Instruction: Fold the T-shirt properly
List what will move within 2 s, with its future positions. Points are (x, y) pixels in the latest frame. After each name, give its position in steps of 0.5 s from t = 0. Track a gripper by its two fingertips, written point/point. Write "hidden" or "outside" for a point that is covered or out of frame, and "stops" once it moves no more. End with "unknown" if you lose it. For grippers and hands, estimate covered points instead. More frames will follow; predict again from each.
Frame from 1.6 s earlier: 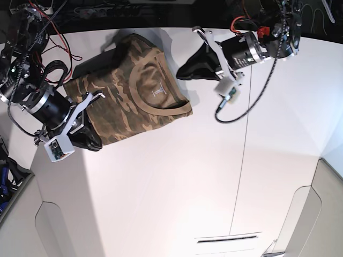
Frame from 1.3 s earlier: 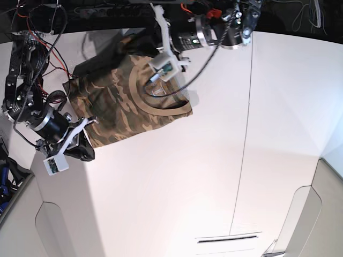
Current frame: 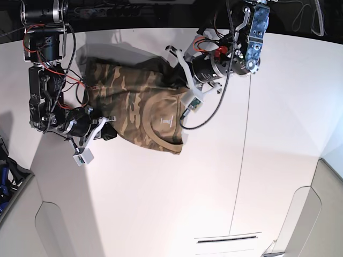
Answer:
camouflage T-shirt: (137, 104) (149, 107) (164, 107) stops
robot's left gripper: (163, 82)/(162, 82) (182, 123)/(182, 122) (187, 139)/(187, 139) (206, 130)/(205, 129) (235, 71)/(234, 71)
robot's right gripper: (113, 136)/(113, 136) (117, 116)/(117, 116) (135, 102)/(135, 102) (108, 110)/(108, 110) (85, 71)/(85, 71)

